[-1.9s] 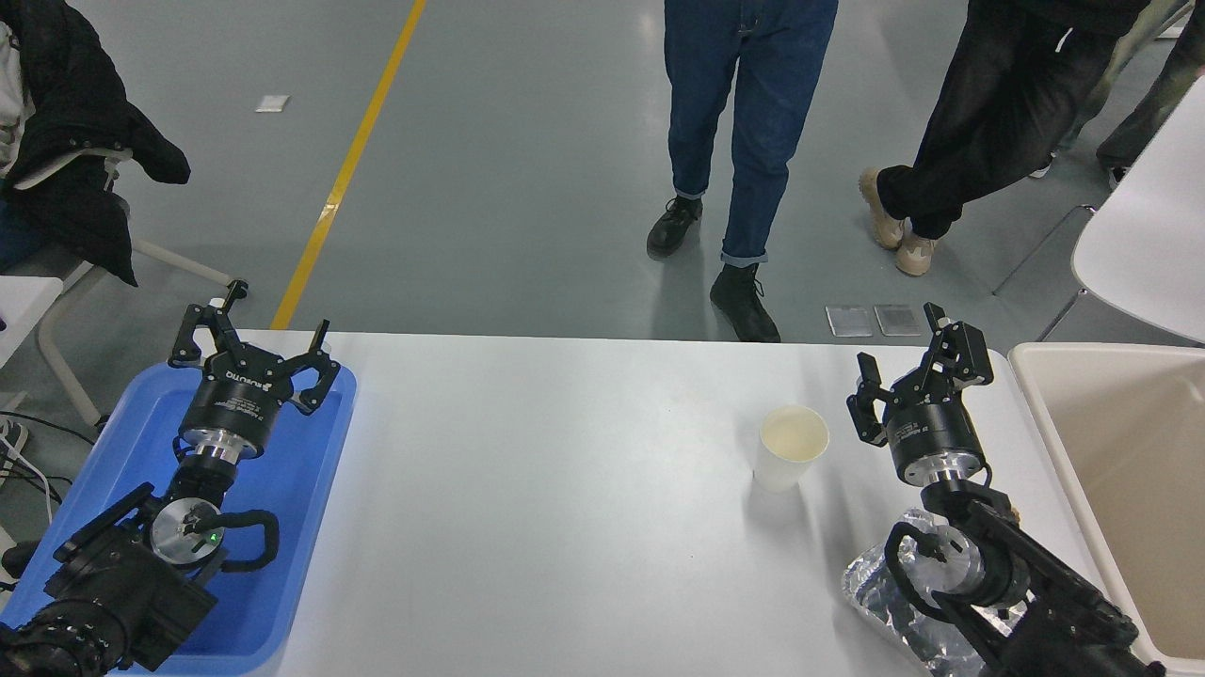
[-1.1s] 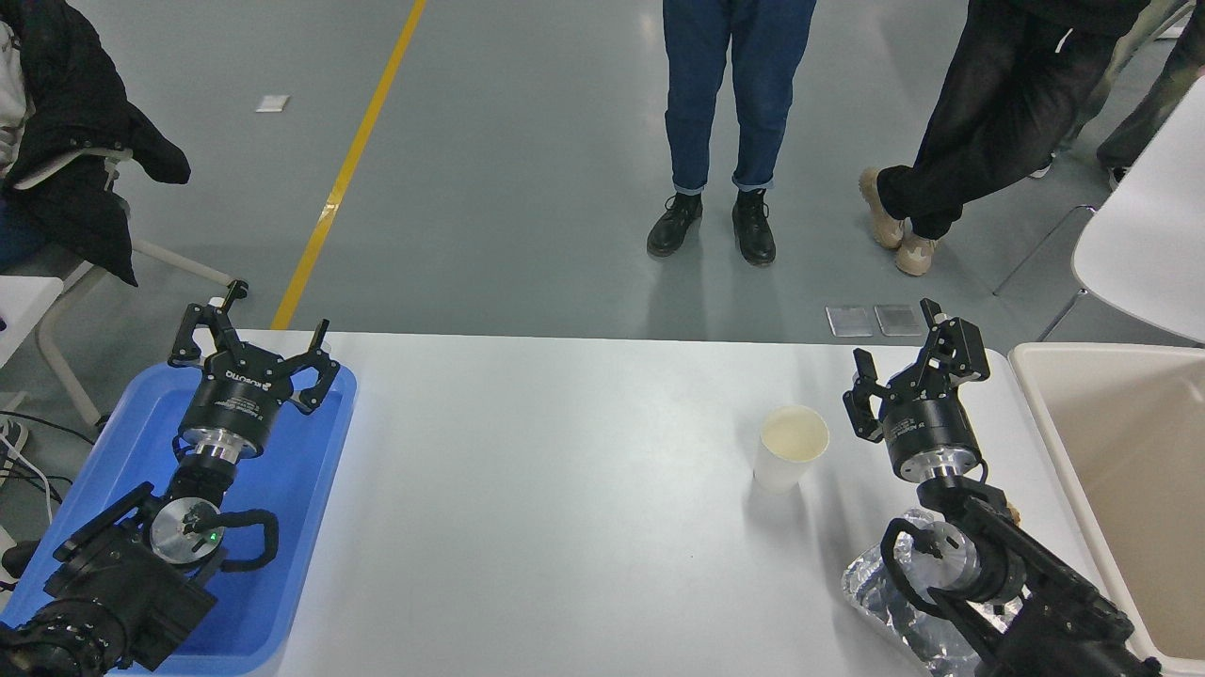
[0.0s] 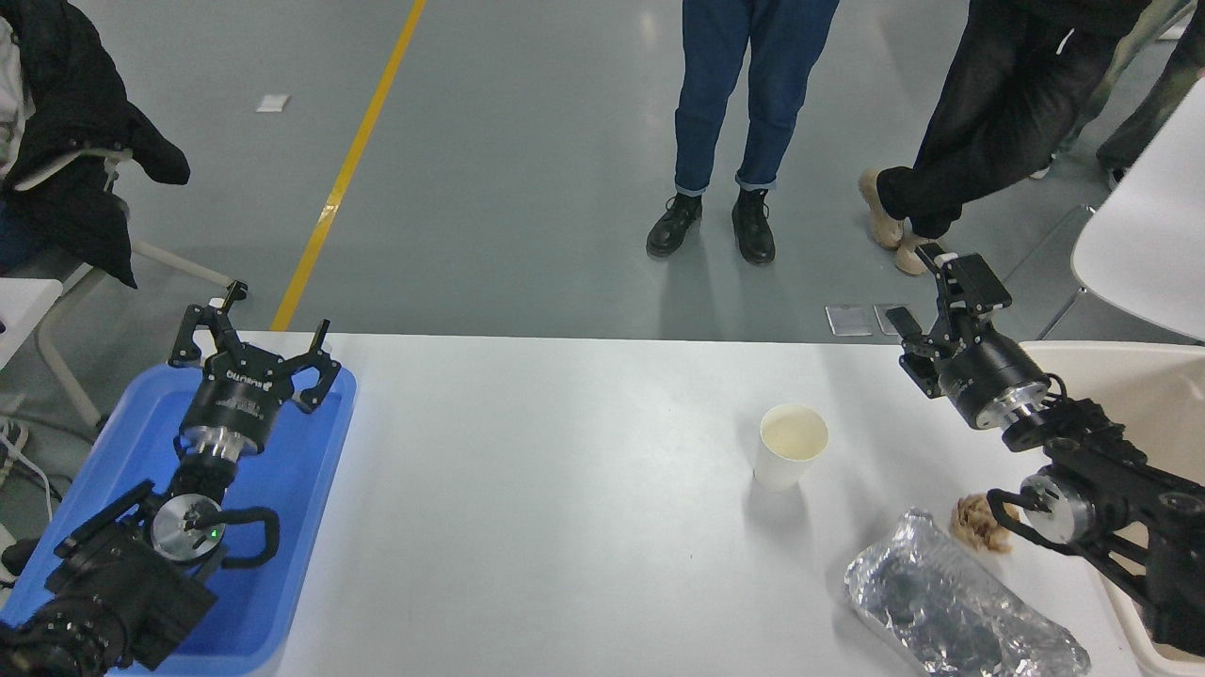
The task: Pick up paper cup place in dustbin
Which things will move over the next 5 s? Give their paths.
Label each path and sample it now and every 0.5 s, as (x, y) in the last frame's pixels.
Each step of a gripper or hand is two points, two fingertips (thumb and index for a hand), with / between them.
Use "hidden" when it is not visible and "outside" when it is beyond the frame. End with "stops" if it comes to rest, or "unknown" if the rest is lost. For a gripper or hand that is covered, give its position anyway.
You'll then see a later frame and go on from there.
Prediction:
robot's right gripper: (911, 246)/(896, 306) (926, 279)/(960, 322) (954, 367)/(1016, 397) (977, 396)/(1071, 400) (949, 343)/(1051, 330) (908, 331)/(1007, 316) (821, 357)/(906, 355) (797, 391)/(874, 401) (793, 424)/(863, 435) (796, 438)/(836, 445) (825, 459)/(825, 459)

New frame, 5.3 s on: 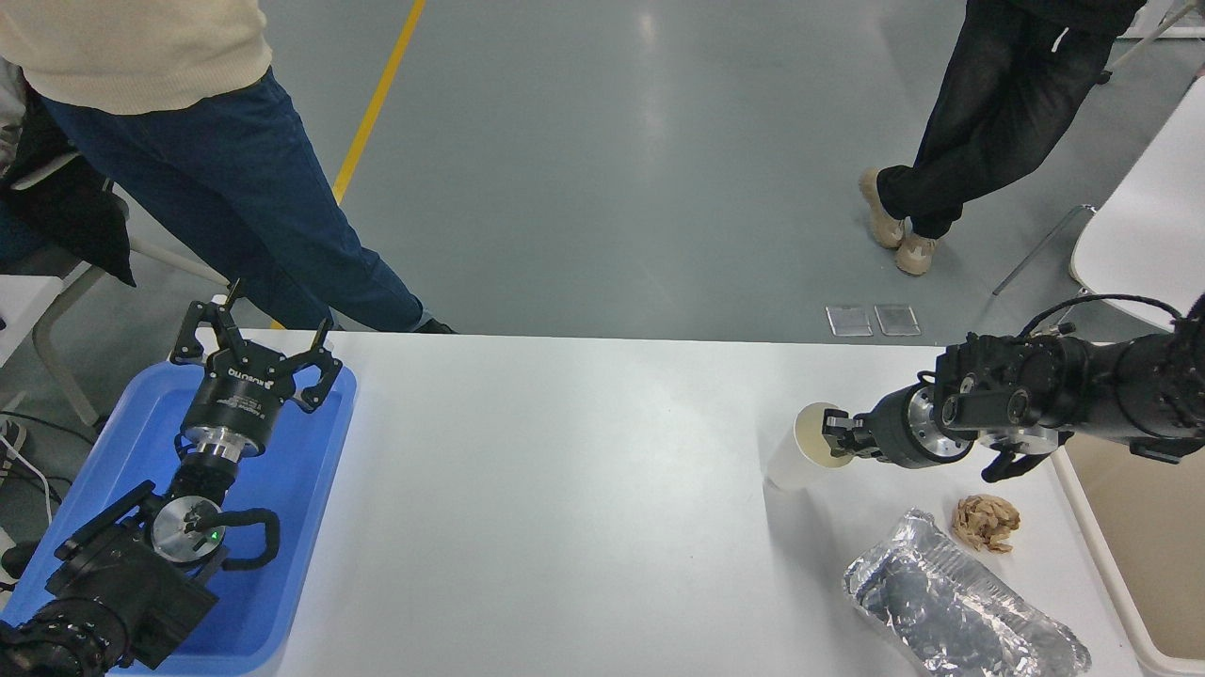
white paper cup: (808, 446) (849, 421) (897, 373) (957, 279) (1045, 273) (1174, 359) (1196, 425) hidden hidden hidden hidden
human hand on the left: outside outside outside outside (881, 14)/(867, 25) (804, 24)/(793, 34) outside (563, 17)/(561, 24) outside (417, 83)/(402, 88) (449, 83)/(436, 92)
human hand on the right: outside outside outside outside (960, 104)/(963, 128) (866, 102)/(867, 123) (822, 92)/(831, 108) (706, 96)/(708, 111) (645, 99)/(647, 115) (623, 44)/(629, 59) (623, 36)/(628, 47)
robot's right gripper: (841, 451)/(841, 451) (869, 449)/(869, 449) (935, 360)/(935, 360) (999, 270)/(999, 270) (1107, 261)/(1107, 261) outside outside outside outside outside (1114, 415)/(1203, 455)

